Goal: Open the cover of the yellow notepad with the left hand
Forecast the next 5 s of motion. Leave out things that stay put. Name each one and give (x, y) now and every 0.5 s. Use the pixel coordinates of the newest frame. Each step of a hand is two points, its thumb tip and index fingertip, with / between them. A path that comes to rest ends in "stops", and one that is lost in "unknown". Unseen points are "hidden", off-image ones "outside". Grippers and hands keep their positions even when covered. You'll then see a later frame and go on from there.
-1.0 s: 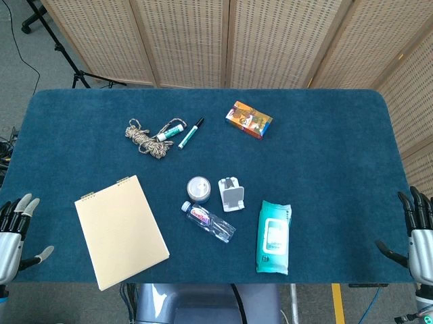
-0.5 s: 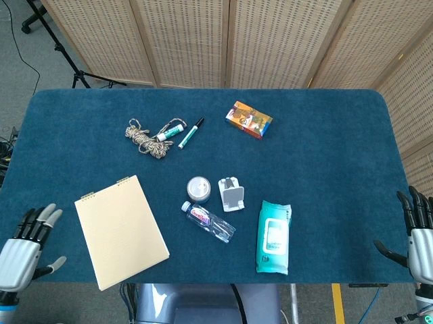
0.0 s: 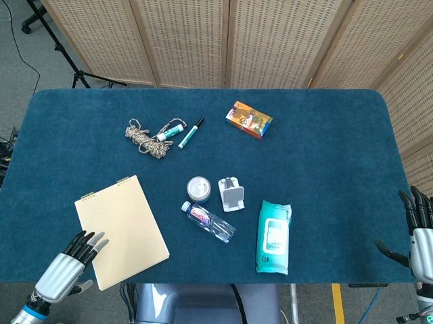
yellow notepad: (121, 232) (121, 232) (121, 232) (122, 230) (122, 229) (121, 231) (120, 233) (120, 240) (98, 223) (91, 206) (94, 199)
left robot hand: (91, 281)/(108, 240) (96, 287)/(114, 248) (99, 286)/(118, 249) (101, 284)/(121, 248) (100, 282)/(118, 255) (99, 277)/(112, 259) (99, 273)/(111, 259) (84, 248)/(95, 240) (38, 204)/(44, 196) (31, 170)/(28, 158) (40, 147)/(30, 133)
right robot hand: (377, 241)/(401, 192) (377, 241)/(401, 192) (378, 242)/(402, 192) (379, 240)/(404, 191) (378, 241)/(403, 192) (377, 242)/(401, 192) (376, 242)/(400, 192) (375, 242)/(399, 192) (374, 243)/(397, 193) (372, 242)/(394, 193) (371, 242)/(392, 193)

